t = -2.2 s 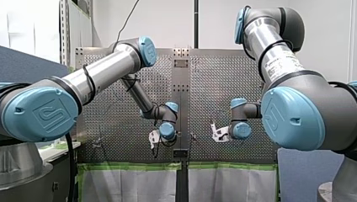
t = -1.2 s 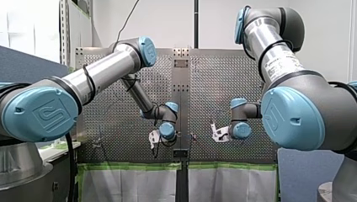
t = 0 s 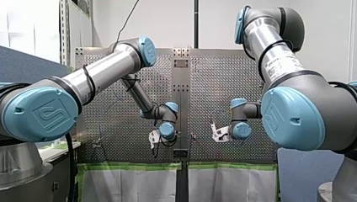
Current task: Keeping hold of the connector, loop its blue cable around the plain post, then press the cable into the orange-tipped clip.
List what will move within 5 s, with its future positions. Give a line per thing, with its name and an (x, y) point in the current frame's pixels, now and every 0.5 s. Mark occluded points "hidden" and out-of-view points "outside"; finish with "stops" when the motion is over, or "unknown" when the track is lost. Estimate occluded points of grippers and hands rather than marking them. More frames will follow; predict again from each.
robot's right gripper: (227, 133) (227, 133) (227, 133) (226, 133) (227, 133) (227, 133) (228, 144) (229, 150) (229, 150) (229, 149) (229, 137)

